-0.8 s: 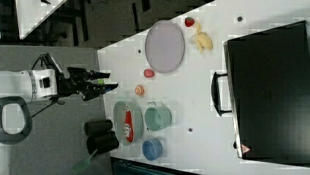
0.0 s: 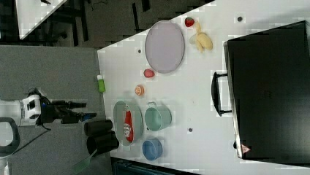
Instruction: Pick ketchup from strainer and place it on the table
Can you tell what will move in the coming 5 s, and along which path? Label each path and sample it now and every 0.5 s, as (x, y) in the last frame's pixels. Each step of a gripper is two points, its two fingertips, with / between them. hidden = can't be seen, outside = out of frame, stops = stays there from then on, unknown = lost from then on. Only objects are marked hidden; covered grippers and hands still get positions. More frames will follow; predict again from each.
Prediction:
red ketchup bottle: (128, 125) (128, 125) (128, 125) (128, 125) (128, 125) (128, 125) (126, 123) (106, 114) (112, 105) (146, 96) (168, 94)
black robot gripper: (87, 104)/(96, 115) (94, 116)/(103, 120) (102, 127)/(110, 126) (120, 128)/(126, 127) (126, 127)/(131, 127) (127, 126)/(132, 126) (124, 126)/(130, 126) (104, 118)/(110, 118) (109, 110)/(116, 109) (144, 102)/(151, 102) (165, 100)/(172, 100)

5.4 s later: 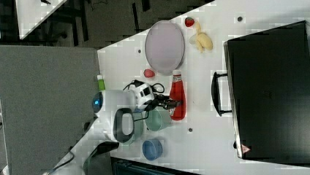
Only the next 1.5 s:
red ketchup bottle: (177, 97) (182, 95) (186, 93) (190, 91)
black robot gripper: (175, 104)/(182, 103) (145, 95)/(153, 100) (114, 86)/(125, 97) (84, 78)/(97, 94)

